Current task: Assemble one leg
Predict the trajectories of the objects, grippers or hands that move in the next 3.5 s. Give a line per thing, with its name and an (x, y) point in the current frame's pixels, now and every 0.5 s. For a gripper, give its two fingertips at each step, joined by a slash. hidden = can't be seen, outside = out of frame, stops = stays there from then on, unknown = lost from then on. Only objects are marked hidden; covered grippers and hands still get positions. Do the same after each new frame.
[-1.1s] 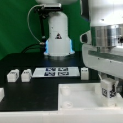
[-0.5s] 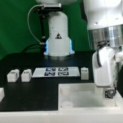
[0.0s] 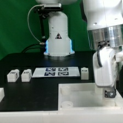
robot gripper: (106, 85)/(111, 95) (103, 84)/(117, 94) (97, 85)/(121, 90) (98, 86)/(118, 89) (100, 86)/(113, 90) (102, 83)/(109, 89) (103, 77)/(109, 84) (104, 72)/(109, 79)

